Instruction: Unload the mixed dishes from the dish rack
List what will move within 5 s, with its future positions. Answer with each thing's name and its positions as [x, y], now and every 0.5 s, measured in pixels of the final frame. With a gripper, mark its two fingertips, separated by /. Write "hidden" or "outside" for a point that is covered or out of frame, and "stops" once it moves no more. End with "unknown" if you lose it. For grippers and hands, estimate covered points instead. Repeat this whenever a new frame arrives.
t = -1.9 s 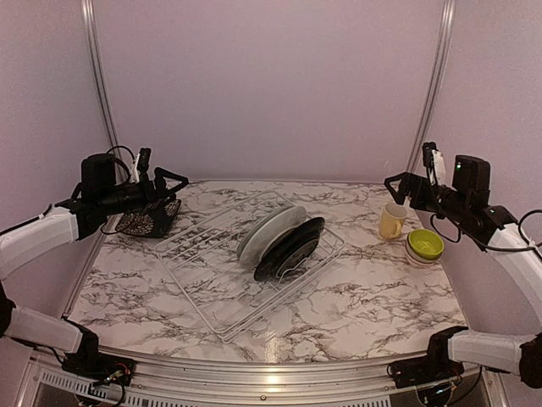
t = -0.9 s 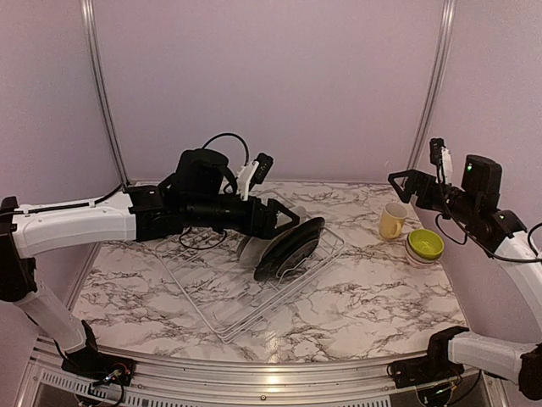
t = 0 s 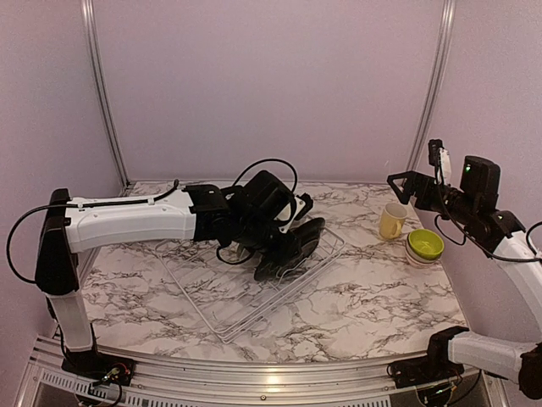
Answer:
black round plate with cream centre: [290, 248] [290, 248] [290, 249] [289, 249] [286, 248] [283, 235] [263, 195] [242, 154] [177, 149] [147, 166] [151, 189]
robot's left gripper: [289, 247]/[300, 255] [290, 254]/[298, 261] [292, 257]/[295, 261] [291, 257]/[294, 261] [288, 255]/[291, 259] [288, 244]/[291, 247] [285, 232]/[288, 235] [234, 163]/[237, 165] [165, 142]/[171, 143] [149, 166]/[153, 168] [154, 195]/[157, 198]

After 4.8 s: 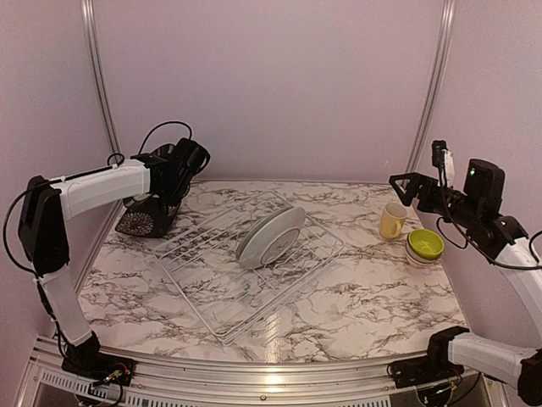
black round plate with cream centre: [152, 180] [149, 200] [149, 208] [148, 212] stops
robot's left gripper: [158, 182]/[161, 185] [151, 206]/[154, 209] [155, 212]/[158, 215] [153, 211]/[159, 218] [145, 212]/[162, 228] [146, 217]/[171, 229] [146, 211]/[173, 209] [167, 195]/[185, 186] [225, 208]/[237, 204] [250, 222]/[268, 226] [255, 228]/[274, 235]
robot's right gripper: [391, 179]/[414, 185] [393, 180]/[416, 185] [390, 184]/[413, 189] [391, 184]/[414, 189] [390, 184]/[413, 189] [389, 184]/[412, 189] [388, 185]/[411, 190] [386, 185]/[409, 190] [386, 184]/[409, 190] [401, 187]/[430, 197] [413, 186]/[445, 197]

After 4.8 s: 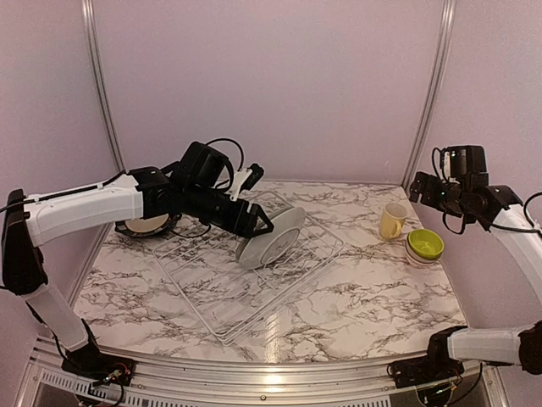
red and teal plate with white underside: [272, 237] [272, 237] [272, 237] [272, 238] [272, 240] [270, 240] [268, 235] [271, 224] [224, 166] [166, 160] [155, 173]
robot's left gripper: [254, 223]/[272, 229] [260, 230]/[279, 237] [273, 233]/[293, 244] [274, 235]/[284, 241] [280, 239]/[284, 242] [278, 238]/[282, 241] [275, 232]/[279, 235] [278, 216]/[281, 218] [228, 160]/[232, 162] [175, 155]/[180, 156] [153, 169]/[158, 171]
robot's right gripper: [411, 187]/[443, 198] [416, 181]/[448, 191] [417, 179]/[449, 189] [417, 183]/[448, 192] [417, 183]/[448, 193] [416, 183]/[448, 193] [414, 184]/[445, 193] [410, 184]/[440, 193] stops

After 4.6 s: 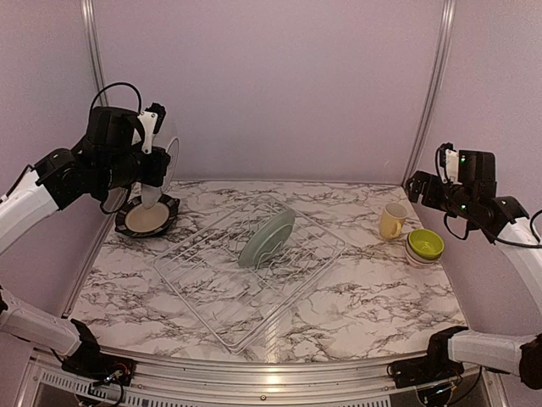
red and teal plate with white underside: [158, 161] [154, 176] [151, 191] [148, 204] [148, 207] [147, 211] stops
robot's left gripper: [163, 157]/[168, 158] [155, 175]/[160, 176] [161, 191]/[165, 193] [156, 199]/[159, 201] [157, 204]/[161, 206] [153, 203]/[163, 212] [148, 204]/[172, 220] [145, 212]/[171, 222] [145, 208]/[172, 208] [165, 194]/[182, 186] [198, 208]/[208, 203]

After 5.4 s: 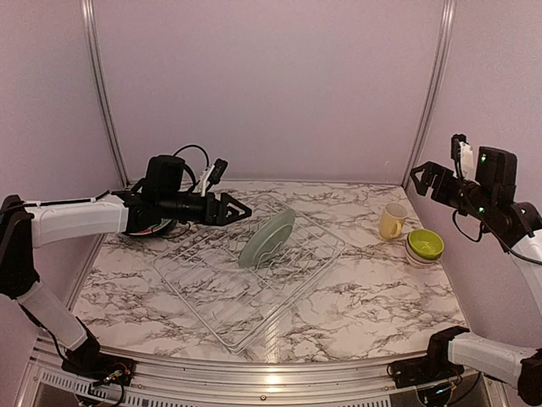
pale green flower plate: [267, 238] [267, 238] [267, 238] [266, 238] [265, 237] [265, 232] [264, 223] [245, 203] [191, 181] [144, 174] [149, 190]
robot's left gripper: [237, 214]/[250, 214] [261, 227]/[278, 232] [271, 235]/[284, 243] [269, 236]/[276, 241] [270, 236]/[274, 239] [270, 236]/[273, 239] [268, 222]/[272, 225] [244, 197]/[248, 198] [185, 171]/[189, 170] [147, 177]/[152, 179] [158, 189]/[161, 193]
robot's right gripper: [412, 172]/[440, 183] [411, 173]/[439, 185] [411, 177]/[440, 187] [409, 178]/[437, 189] [407, 179]/[435, 189] [406, 180]/[434, 190] [405, 180]/[433, 190] [402, 179]/[430, 189] [401, 179]/[428, 189] [400, 178]/[427, 188] [405, 178]/[432, 188]

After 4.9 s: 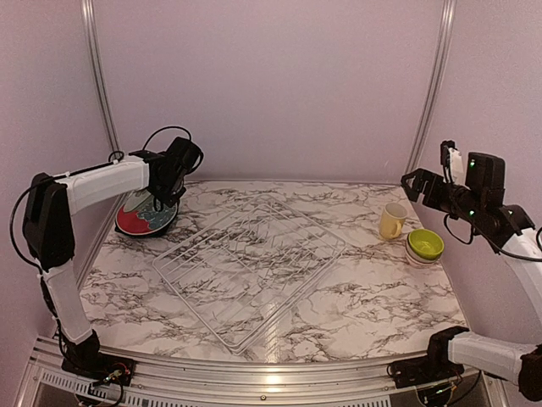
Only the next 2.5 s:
pale green flower plate: [149, 187] [148, 202] [147, 210] stops
robot's left gripper: [157, 187]/[160, 190] [158, 200]/[161, 204] [152, 205]/[159, 212] [145, 203]/[169, 220] [138, 218]/[164, 218] [142, 166]/[162, 158]
robot's right gripper: [403, 179]/[430, 189] [407, 180]/[435, 189] [409, 181]/[437, 189] [408, 181]/[437, 190] [406, 182]/[435, 190] [411, 164]/[440, 174]

